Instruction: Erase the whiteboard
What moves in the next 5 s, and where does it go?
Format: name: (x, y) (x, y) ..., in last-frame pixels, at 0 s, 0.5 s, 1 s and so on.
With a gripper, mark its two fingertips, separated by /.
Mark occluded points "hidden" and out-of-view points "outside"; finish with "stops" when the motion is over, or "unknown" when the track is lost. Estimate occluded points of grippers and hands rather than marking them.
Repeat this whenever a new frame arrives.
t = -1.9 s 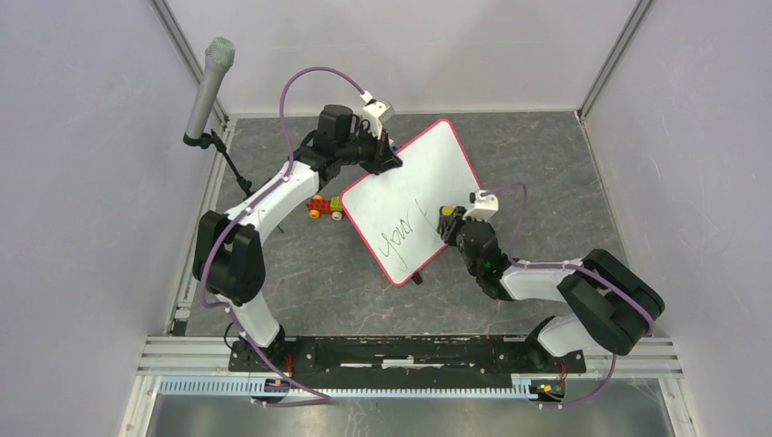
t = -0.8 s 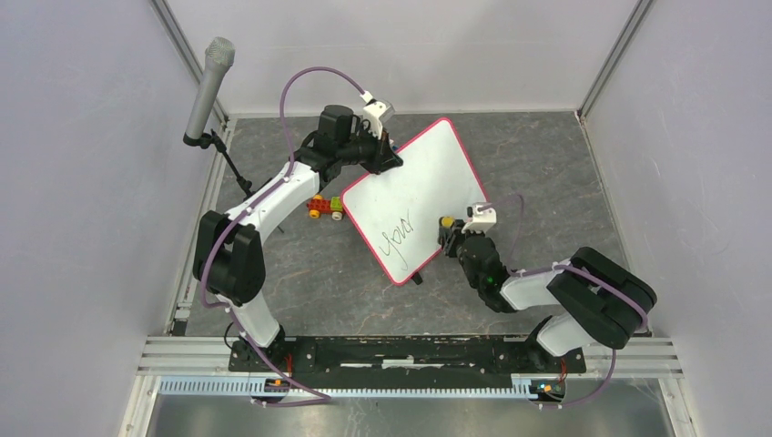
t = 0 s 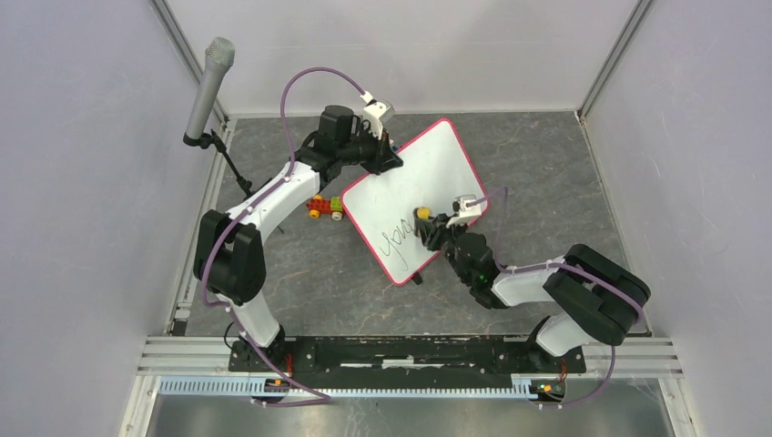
yellow bone-shaped eraser: (423, 221) (397, 210) (409, 234) (409, 237) (398, 233) (403, 225) (416, 223) (395, 244) (408, 250) (376, 240) (399, 258)
robot's left gripper: (401, 162)/(402, 163) (401, 162)/(402, 163) (398, 161)/(402, 164) (360, 177)/(375, 179) (364, 194)/(368, 195) (369, 193)/(371, 194) (369, 194)/(372, 195) (363, 202)/(366, 202) stops
robot's right gripper: (419, 219)/(426, 217) (395, 210)/(403, 208) (404, 234)/(411, 231) (405, 235)/(412, 231) (397, 235)/(404, 230) (378, 229)/(385, 224) (412, 220)/(420, 217) (383, 246)/(389, 241) (405, 250)/(412, 246) (371, 239)/(378, 234) (393, 257)/(400, 252)

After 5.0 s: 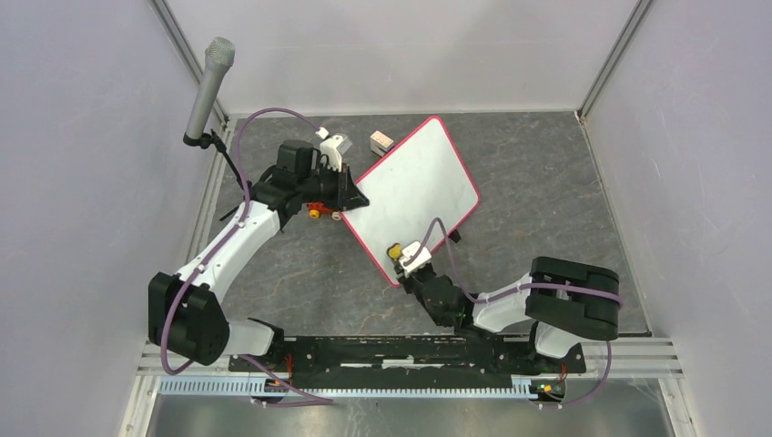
yellow bone-shaped eraser: (399, 258) (409, 263) (399, 250) (407, 259) (403, 243) (409, 256) (412, 260) (411, 259) (409, 255) (416, 242) (409, 246)
robot's right gripper: (392, 257)/(399, 252) (399, 259)/(406, 255) (390, 243)/(397, 239) (402, 258)/(408, 255) (396, 241)/(403, 238) (402, 254)/(411, 250) (393, 255)/(420, 238) (406, 269)/(424, 254) (408, 265)/(415, 258) (413, 248)/(422, 243) (397, 264)/(405, 258)

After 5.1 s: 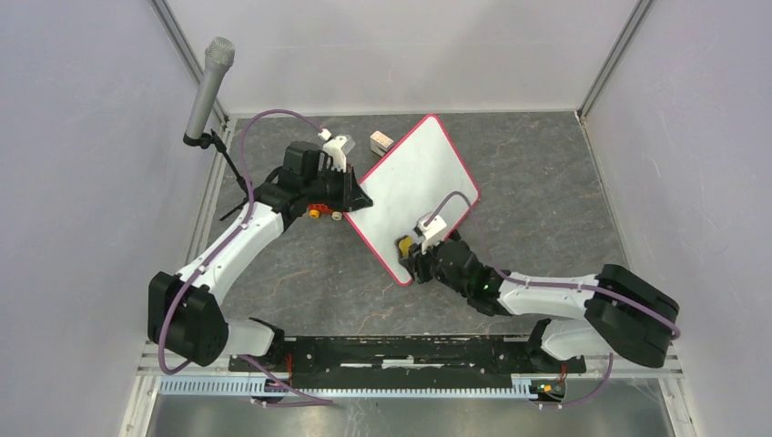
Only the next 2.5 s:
red-framed whiteboard: (415, 200) (408, 206) (397, 207) (389, 206) stops
yellow bone-shaped eraser: (407, 249) (481, 232) hidden hidden (501, 254) (501, 254)
robot's left gripper: (364, 201)/(367, 202) (359, 208)/(362, 208) (344, 210)/(356, 212) (305, 214)/(327, 216) (308, 202)/(336, 207) (268, 180)/(301, 217)
robot's right gripper: (402, 257)/(411, 251) (473, 232)/(484, 230) (501, 260)/(512, 261) (485, 262)/(518, 261) (486, 229)/(521, 224) (533, 189)/(579, 178)

